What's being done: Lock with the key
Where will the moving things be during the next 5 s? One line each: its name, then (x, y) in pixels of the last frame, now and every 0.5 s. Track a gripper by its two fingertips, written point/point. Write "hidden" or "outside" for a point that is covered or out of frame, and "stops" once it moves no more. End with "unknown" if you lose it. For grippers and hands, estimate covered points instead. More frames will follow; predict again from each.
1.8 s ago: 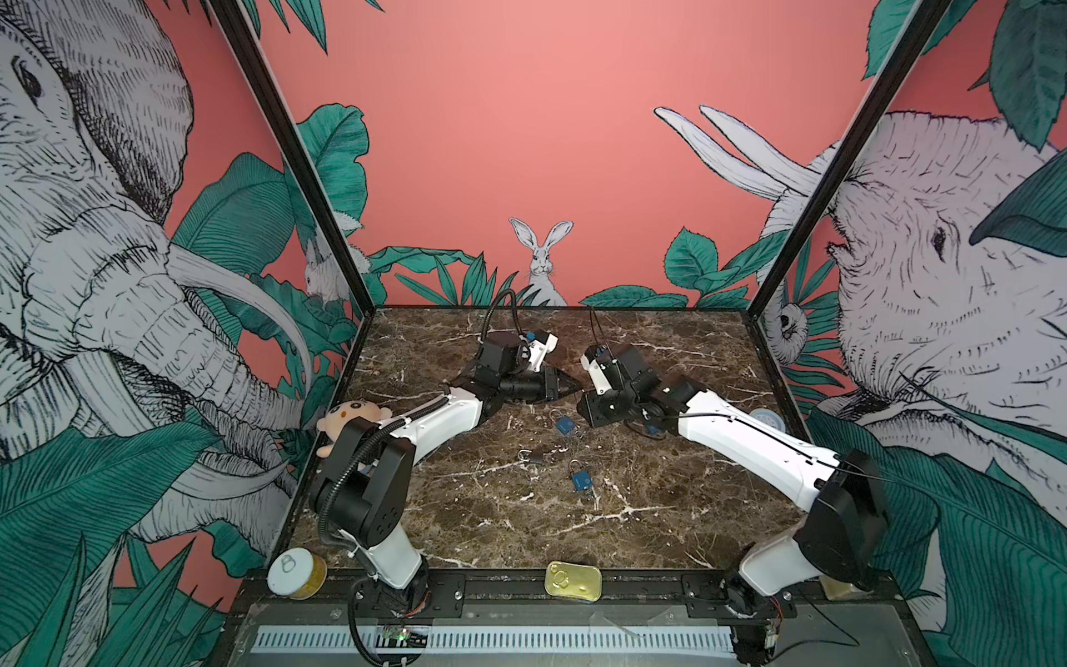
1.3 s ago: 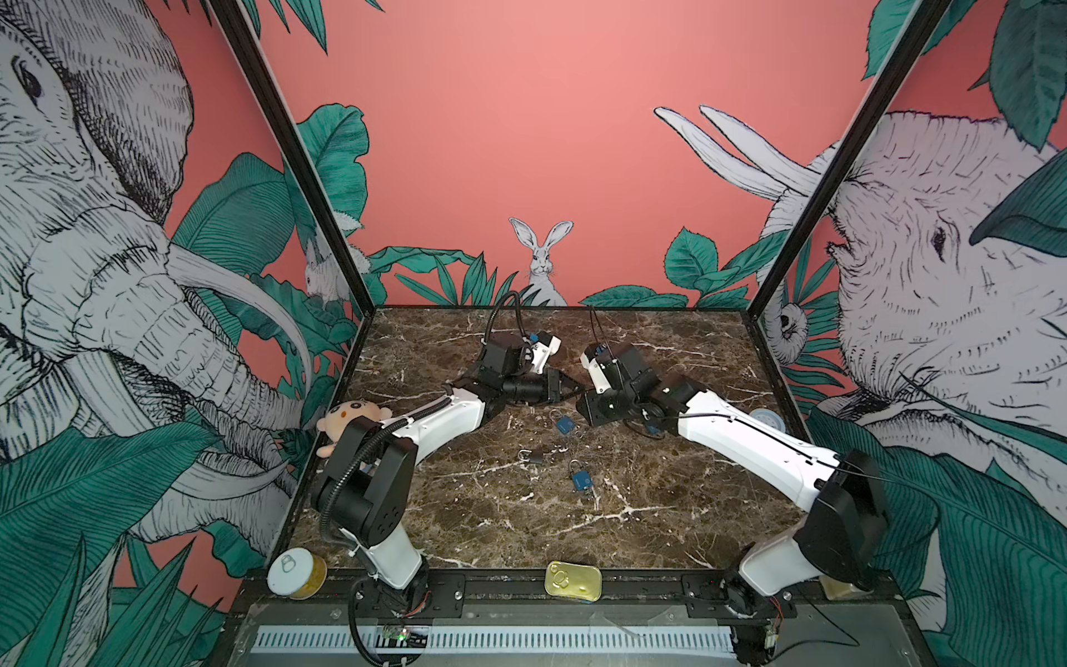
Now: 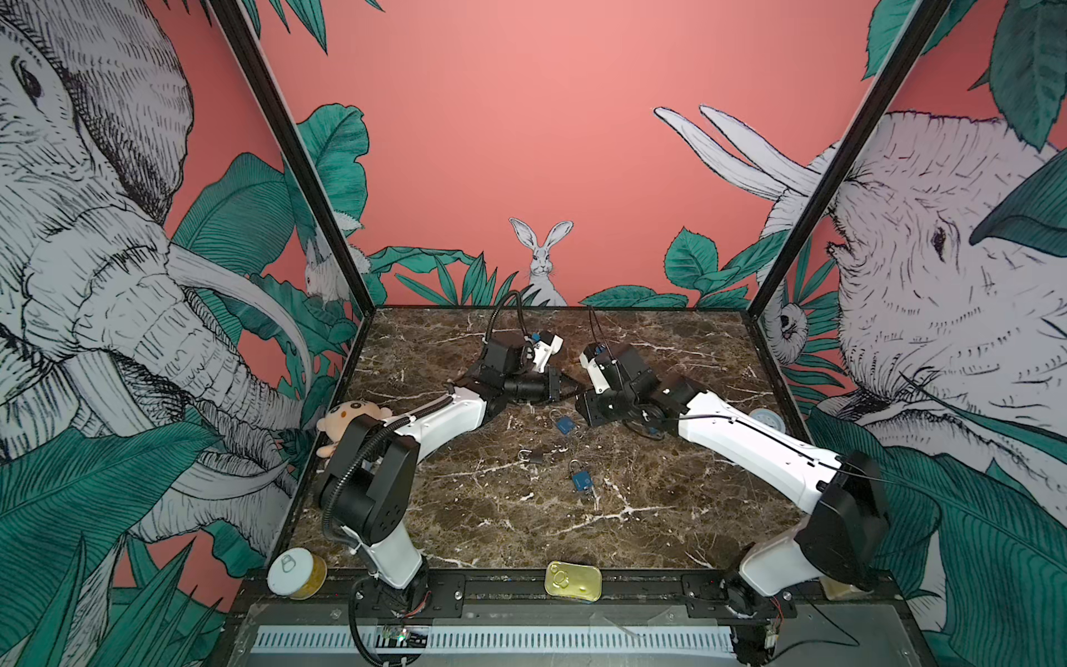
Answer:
black padlock: (587, 395) (590, 383) (592, 373) (594, 372) (594, 372) (594, 372) (593, 372) (590, 372) (588, 373) stops
robot's left gripper: (584, 389)/(585, 389) (585, 370)/(585, 370) (585, 362)/(585, 362) (587, 360)/(587, 360) (588, 360)/(588, 360) (589, 360)/(589, 360) (589, 359)/(591, 356) (572, 351)/(576, 348) (572, 366)/(577, 363) (564, 358)/(569, 355) (563, 361)/(569, 360)
robot's right gripper: (575, 407)/(585, 404) (596, 399)/(613, 397) (604, 393)/(617, 390) (591, 380)/(599, 378) (591, 379)/(595, 378) (592, 375)/(595, 374) (592, 373)/(594, 373) (592, 376)/(594, 376) (588, 375)/(589, 375) (587, 377)/(589, 378) (585, 384)/(586, 384)

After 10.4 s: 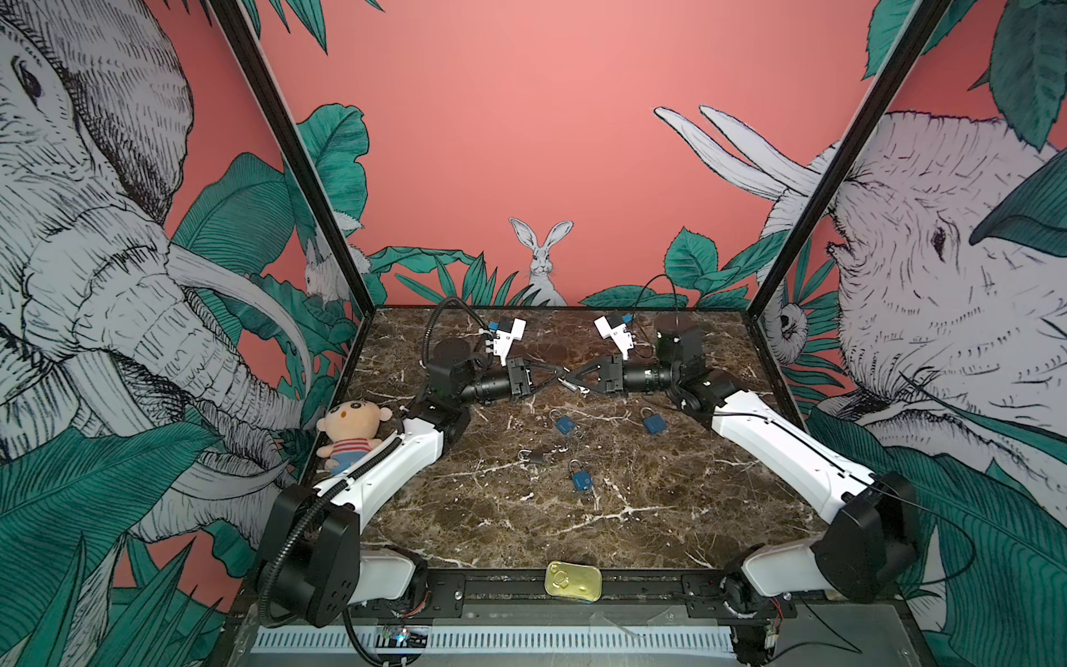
black padlock: (567, 380) (565, 370) (565, 371) (565, 372) (559, 365) (550, 359) (572, 396) (614, 449) (645, 470) (654, 479) (663, 478)
robot's left gripper: (564, 372)/(564, 372) (559, 362)/(559, 361) (559, 364)/(559, 364) (559, 364)/(559, 364) (556, 359)/(556, 358) (542, 348)/(542, 348) (560, 380)/(560, 380) (609, 441)/(609, 441) (647, 461)/(647, 461) (655, 472)/(655, 472) (667, 469)/(667, 469)
robot's right gripper: (572, 383)/(573, 384) (580, 388)/(584, 390) (584, 383)/(587, 385) (584, 383)/(585, 384) (583, 380)/(583, 380) (588, 386)/(588, 386) (618, 394)/(618, 394) (662, 449)/(662, 449) (683, 453)/(683, 453) (695, 444)/(695, 444) (695, 438)/(695, 438)

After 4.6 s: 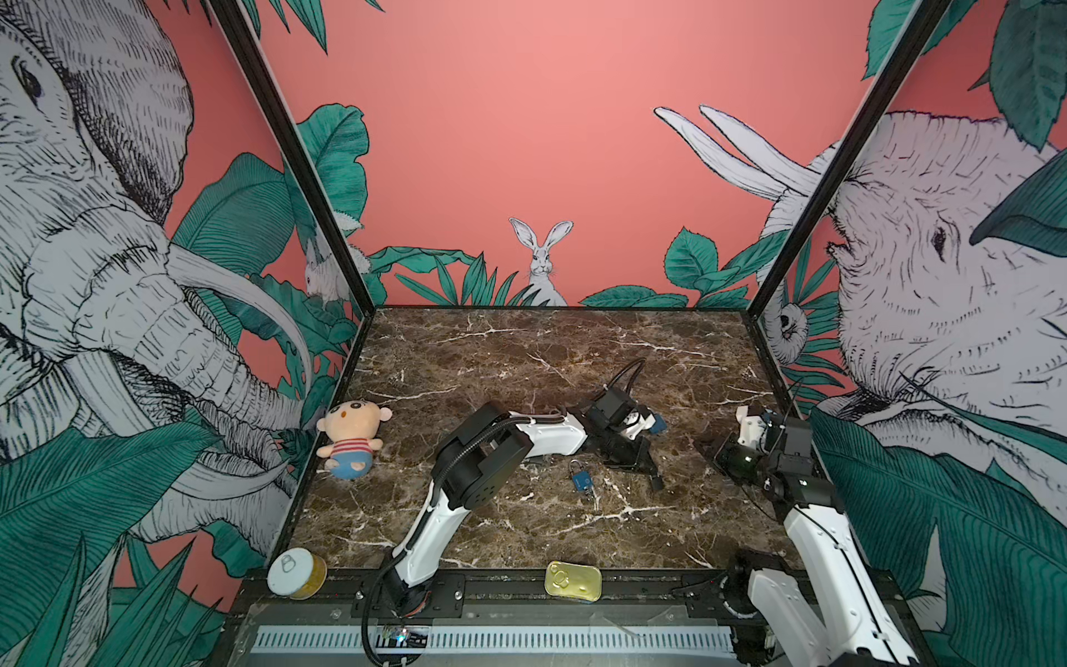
robot's left gripper: (657, 473)/(657, 473) (667, 469)/(668, 469) (660, 467)/(667, 468) (645, 452)/(656, 452) (638, 421)/(648, 422) (630, 414)/(640, 416) (629, 413)/(639, 414) (627, 411)/(637, 412) (620, 414)/(629, 414) (566, 405)/(577, 405) (495, 428)/(508, 425)
robot's right gripper: (695, 441)/(695, 441) (696, 435)/(696, 435) (697, 438)/(697, 438) (698, 450)/(698, 450) (688, 470)/(688, 470) (683, 472)/(683, 472) (677, 468)/(677, 468) (675, 467)/(678, 468) (675, 464)/(680, 466) (639, 460)/(645, 460) (579, 473)/(591, 469)

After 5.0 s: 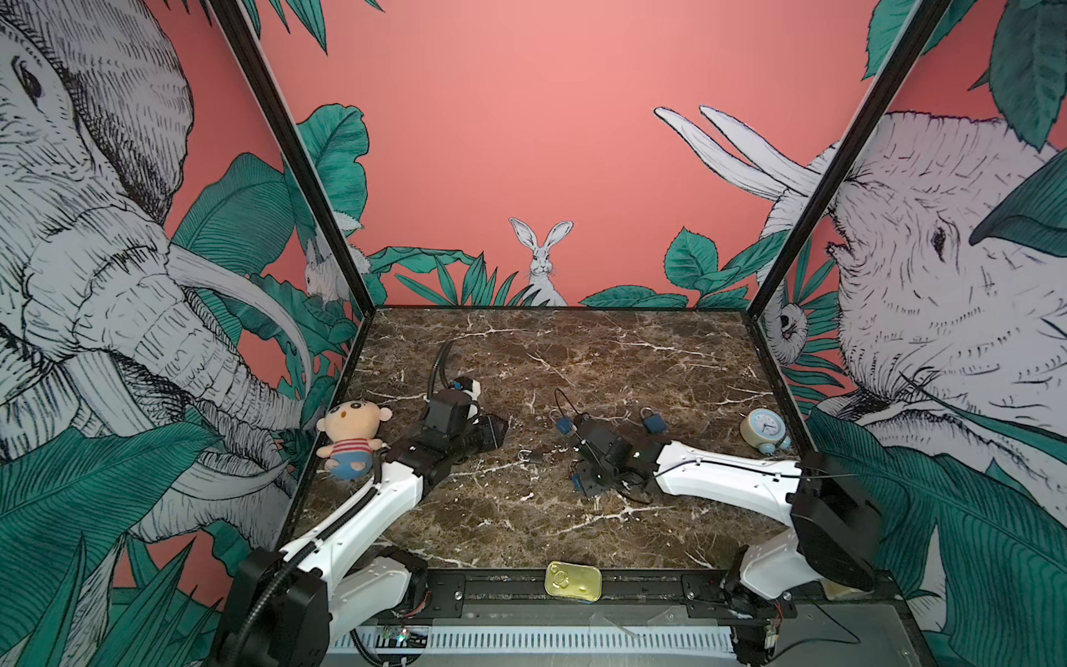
robot's left gripper: (495, 428)/(508, 425) (487, 438)/(500, 433) (488, 440)/(502, 436) (489, 440)/(502, 436) (489, 440)/(502, 435) (489, 438)/(502, 434) (496, 435)/(506, 432) (523, 429)/(532, 426) (542, 441)/(550, 437) (551, 442)/(556, 440) (554, 443)/(557, 442)
robot's right gripper: (579, 473)/(591, 469) (566, 479)/(583, 472) (569, 484)/(584, 478) (570, 485)/(583, 480) (568, 483)/(582, 478) (565, 482)/(580, 477) (568, 481)/(580, 476) (562, 472)/(573, 465) (555, 468)/(565, 462) stops

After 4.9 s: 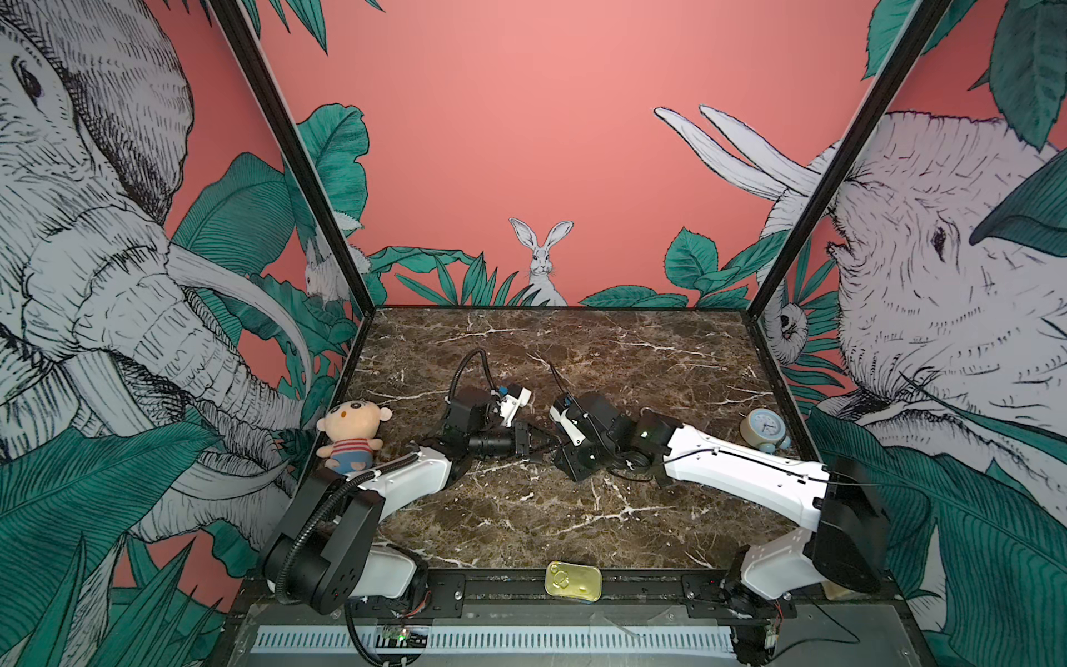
blue padlock: hidden hidden (565, 436) (568, 424) (571, 413) (572, 410) (572, 411) (572, 412) (576, 414) (582, 417) (584, 422)
robot's left gripper: (554, 443)/(557, 442) (558, 441)/(559, 441) (555, 423)/(555, 423) (558, 403)/(559, 403) (562, 402)/(562, 402) (563, 399)/(563, 398) (564, 399)/(564, 399) (563, 397)/(564, 397) (553, 392)/(559, 388) (544, 396)/(550, 396) (554, 402)/(560, 403)
robot's right gripper: (555, 462)/(566, 457) (555, 463)/(568, 457) (584, 451)/(598, 446) (585, 436)/(597, 430) (571, 420)/(580, 413) (571, 420)/(578, 415) (570, 417)/(576, 413) (570, 418)/(573, 416) (575, 420)/(577, 418) (587, 430)/(589, 429) (587, 437)/(588, 437)

